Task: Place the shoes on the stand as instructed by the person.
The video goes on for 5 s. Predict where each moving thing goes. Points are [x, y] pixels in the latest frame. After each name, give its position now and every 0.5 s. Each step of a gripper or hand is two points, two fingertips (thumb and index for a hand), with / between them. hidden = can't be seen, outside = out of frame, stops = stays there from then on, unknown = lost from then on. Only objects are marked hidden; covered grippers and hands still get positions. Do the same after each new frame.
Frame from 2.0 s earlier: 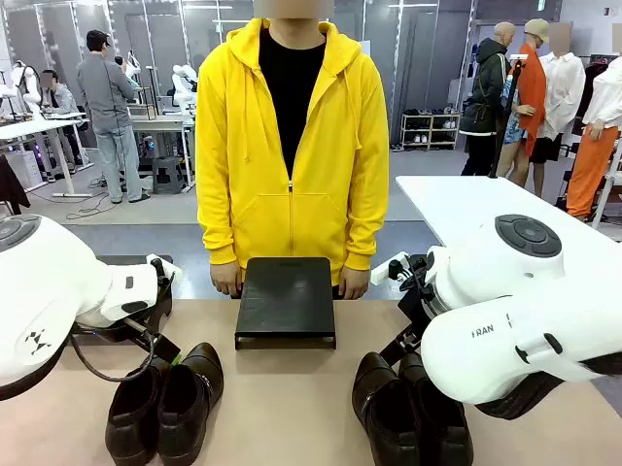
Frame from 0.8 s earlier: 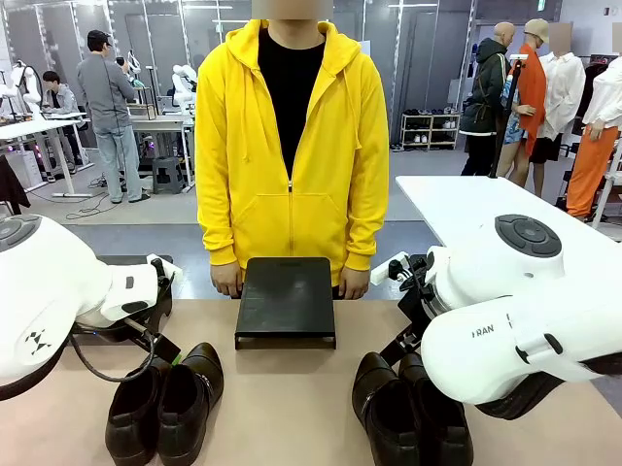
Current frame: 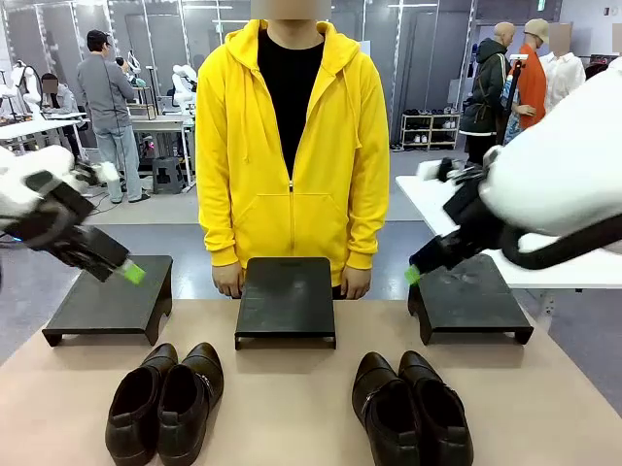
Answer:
hand on the left: [241, 289]/[236, 296] [242, 288]/[237, 296] [244, 286]/[239, 294] [213, 247]/[206, 256] [189, 233]/[174, 246] [169, 236]/[143, 255] [161, 235]/[131, 255] [161, 231]/[131, 248] [167, 228]/[137, 243] stops
robot's left gripper: [142, 281]/[113, 276] outside outside outside outside outside outside outside outside [52, 300]/[5, 321] [125, 336]/[63, 344]
robot's right gripper: [441, 268]/[406, 280] [544, 260]/[533, 239] outside outside outside stops

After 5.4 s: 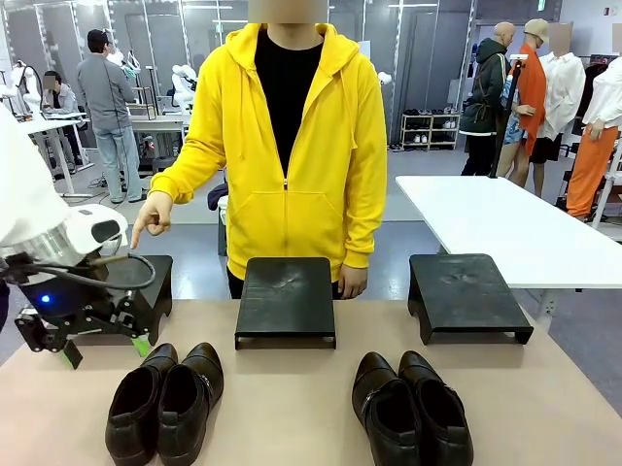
pair of black dress shoes: [164, 404] [164, 404] [164, 404] [164, 404] [164, 404] [165, 404] [162, 399] [105, 357] [76, 339] [66, 331] [65, 315]
robot's left gripper: [144, 352]/[82, 362] [172, 360]/[114, 369] [182, 371]/[127, 377] [194, 388]/[142, 393] [173, 410]/[160, 411] [170, 409]/[160, 410] [165, 402]/[160, 402] [110, 357]/[105, 357] [63, 324]/[58, 324] [65, 332]/[60, 332] [59, 319]/[54, 319]

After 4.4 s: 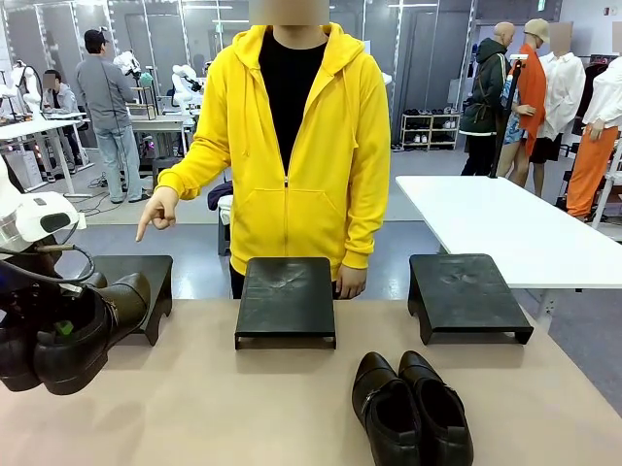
pair of black dress shoes: [66, 334] [65, 318] [68, 301] [85, 277] [96, 275] [102, 276] [107, 280] [108, 284] stops
hand on the left: [166, 224]/[137, 241] [167, 222]/[138, 238] [166, 217]/[137, 232] [163, 207]/[133, 218] [159, 203]/[129, 215] [159, 203]/[129, 215] [161, 204]/[130, 217] [161, 205]/[130, 217] [170, 201]/[139, 212] [186, 204]/[159, 213] [229, 240]/[212, 249]
hand on the right: [337, 291]/[342, 299] [337, 290]/[342, 298] [337, 289]/[342, 297] [335, 289]/[340, 298] [335, 290]/[340, 299] [335, 291]/[340, 299] [336, 292]/[341, 299] [336, 293]/[341, 300] [340, 294]/[345, 300] [346, 293]/[351, 300] [360, 288]/[363, 295]
robot's left gripper: [65, 332]/[60, 332] [62, 324]/[57, 324] [70, 303]/[65, 303] [82, 280]/[77, 280] [93, 281]/[89, 281] [100, 281]/[96, 281] [105, 286]/[100, 286] [119, 278]/[84, 277] [120, 272]/[81, 272] stops

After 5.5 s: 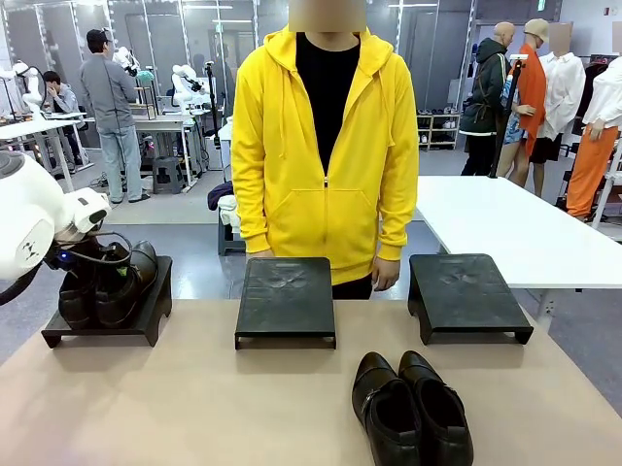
hand on the left: [271, 276]/[265, 284] [257, 281]/[251, 288] [242, 286]/[237, 293] [233, 289]/[227, 295] [229, 288]/[223, 292] [186, 128]/[171, 123] [208, 138]/[195, 143] [249, 201]/[241, 221] [268, 225]/[261, 250] [275, 220]/[266, 245] [278, 216]/[267, 242]
hand on the right: [374, 282]/[376, 290] [360, 285]/[363, 293] [345, 288]/[349, 296] [336, 291]/[340, 298] [334, 290]/[338, 298] [332, 289]/[336, 297] [332, 289]/[336, 297] [333, 289]/[337, 296] [333, 288]/[337, 296] [347, 284]/[350, 292] [355, 283]/[359, 291]
robot's left gripper: [123, 272]/[82, 273] [74, 243]/[30, 256] outside outside outside stops
robot's right gripper: outside outside outside outside outside outside outside outside outside outside [546, 281]/[522, 259]

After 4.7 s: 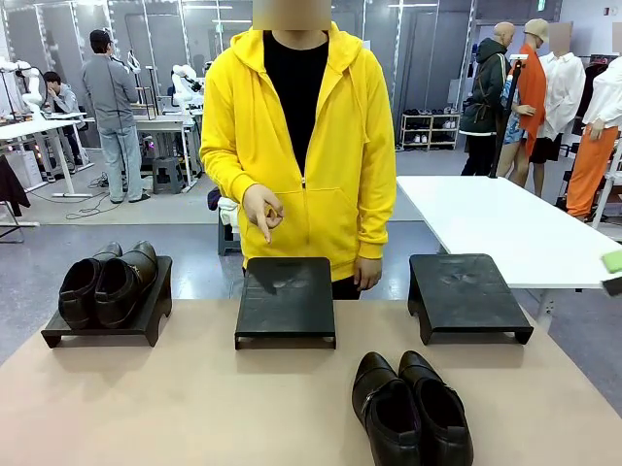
pair of black dress shoes: [413, 413] [413, 413] [413, 413] [413, 413] [413, 413] [413, 413] [413, 413] [413, 413] [411, 409] [408, 392] [390, 344]
robot's right gripper: [604, 289]/[603, 264] [517, 285]/[482, 270] [468, 333]/[418, 331] [455, 365]/[403, 370] [446, 384]/[395, 389] [439, 402]/[388, 407] [425, 421]/[402, 424] [415, 429]/[409, 429] [416, 429]/[411, 429] [418, 401]/[413, 402] [395, 342]/[390, 342]

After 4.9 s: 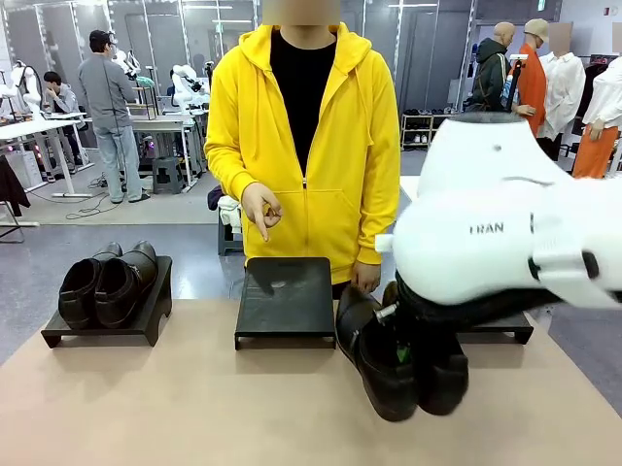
pair of black dress shoes: [401, 351] [347, 313] [339, 313] [340, 315] [324, 304] [297, 284] [286, 274] [285, 277] [286, 280] [287, 283] [288, 284]
hand on the left: [279, 214]/[267, 241] [279, 211]/[266, 237] [280, 207]/[266, 232] [282, 205]/[267, 230] [281, 203]/[266, 227] [275, 197]/[262, 219] [272, 197]/[259, 219] [271, 198]/[259, 220] [271, 200]/[259, 222] stops
robot's right gripper: [406, 355]/[401, 356] [351, 315]/[347, 315] [344, 316]/[340, 316] [345, 318]/[341, 318] [328, 307]/[324, 307] [301, 290]/[297, 290] [287, 284]/[283, 284] [285, 282]/[281, 282] [287, 286]/[283, 286] [294, 287]/[274, 286] [295, 285]/[269, 284]

